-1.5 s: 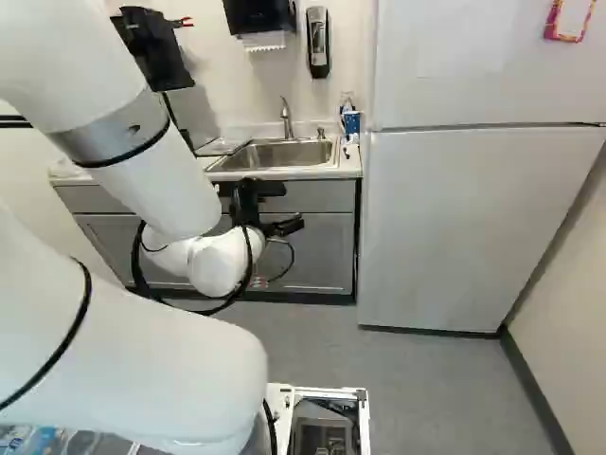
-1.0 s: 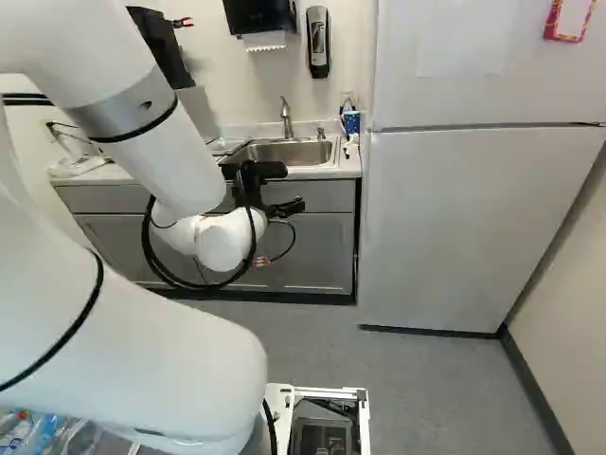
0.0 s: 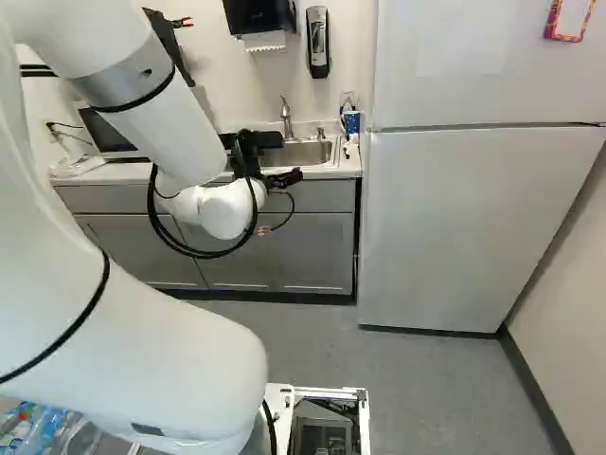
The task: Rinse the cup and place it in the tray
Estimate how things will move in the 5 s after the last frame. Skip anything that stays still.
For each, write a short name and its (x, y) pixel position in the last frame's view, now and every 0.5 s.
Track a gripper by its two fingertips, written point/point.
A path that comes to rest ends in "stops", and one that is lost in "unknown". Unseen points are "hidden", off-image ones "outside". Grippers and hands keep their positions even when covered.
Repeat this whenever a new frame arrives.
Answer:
black gripper with orange tips: (252, 176)/(297, 170) (251, 163)/(297, 157) (250, 150)/(297, 144) (249, 137)/(296, 131) (248, 129)/(296, 122) (247, 121)/(296, 114) (246, 114)/(296, 108) (245, 107)/(295, 102) (244, 101)/(295, 96) (243, 95)/(294, 89) (242, 87)/(294, 82)

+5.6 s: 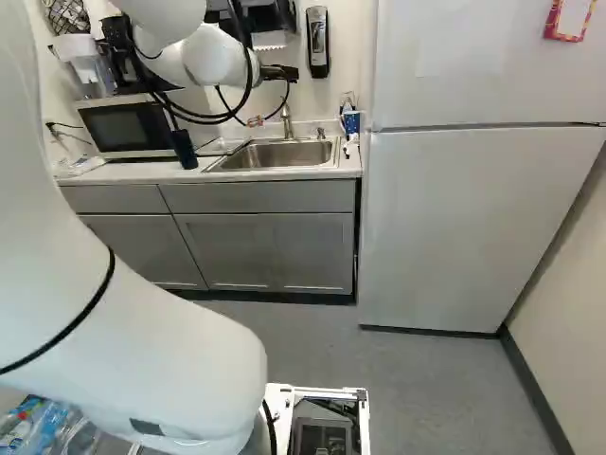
metal faucet handle: (285, 102) (285, 102) (285, 102) (285, 102) (285, 102) (285, 102) (285, 102) (294, 101) (312, 101) (334, 102) (358, 102)
black gripper with orange tips: (241, 79)/(294, 73) (240, 73)/(292, 67) (240, 67)/(291, 61) (240, 62)/(291, 55) (240, 58)/(290, 52) stops

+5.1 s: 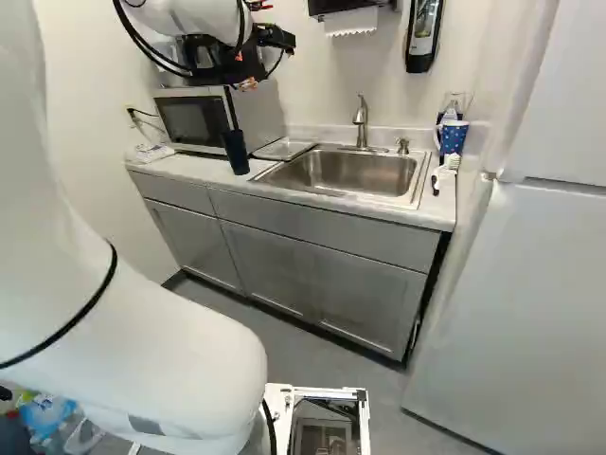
black gripper with orange tips: (240, 57)/(290, 50) (240, 57)/(290, 50) (240, 57)/(290, 50) (240, 58)/(290, 50) (249, 58)/(298, 51) (265, 58)/(313, 52) (283, 64)/(331, 57) (298, 82)/(345, 78) (308, 94)/(356, 93) stops

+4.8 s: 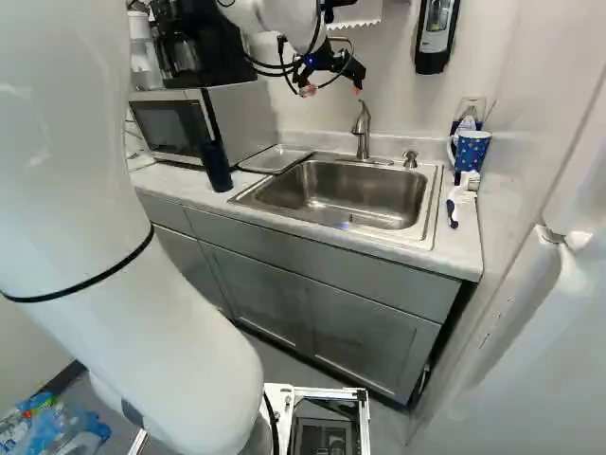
black gripper with orange tips: (310, 94)/(357, 93) (310, 96)/(357, 95) (311, 100)/(356, 99) (312, 105)/(356, 104) (314, 110)/(356, 110) (316, 110)/(358, 111) (321, 109)/(361, 109) (323, 105)/(363, 106) (325, 99)/(365, 98) (324, 100)/(364, 99) (312, 101)/(353, 100)

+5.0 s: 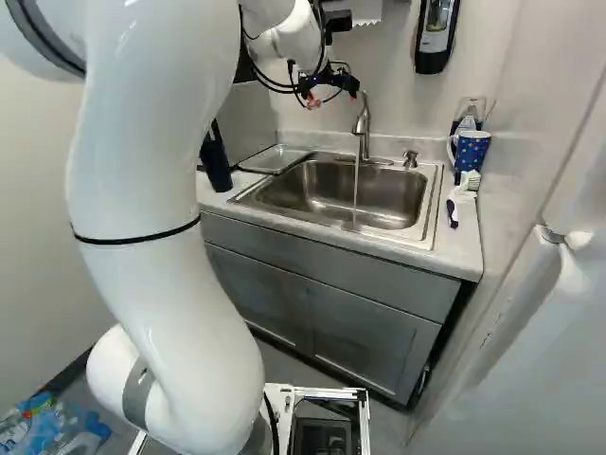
black gripper with orange tips: (312, 101)/(353, 100) (299, 107)/(342, 106) (285, 113)/(330, 112) (285, 130)/(331, 131) (288, 150)/(334, 152) (302, 150)/(347, 153) (302, 150)/(347, 153) (287, 150)/(333, 152) (272, 151)/(318, 152) (256, 152)/(302, 151) (239, 153)/(285, 151)

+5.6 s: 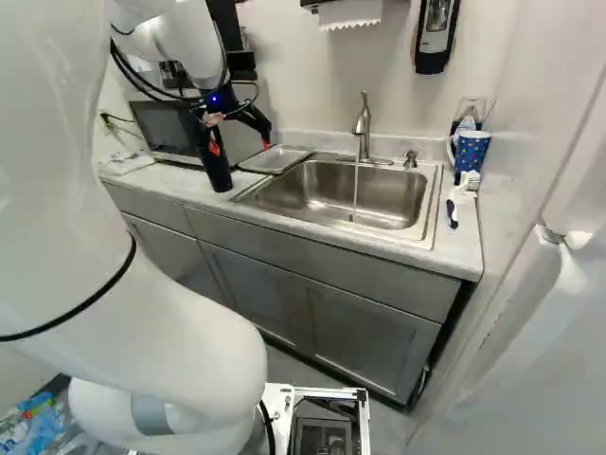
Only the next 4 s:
black gripper with orange tips: (219, 155)/(265, 151) (201, 156)/(248, 151) (184, 156)/(233, 150) (182, 160)/(231, 154) (181, 164)/(229, 158) (179, 164)/(227, 159) (177, 161)/(226, 157) (180, 158)/(228, 155) (184, 158)/(231, 156)

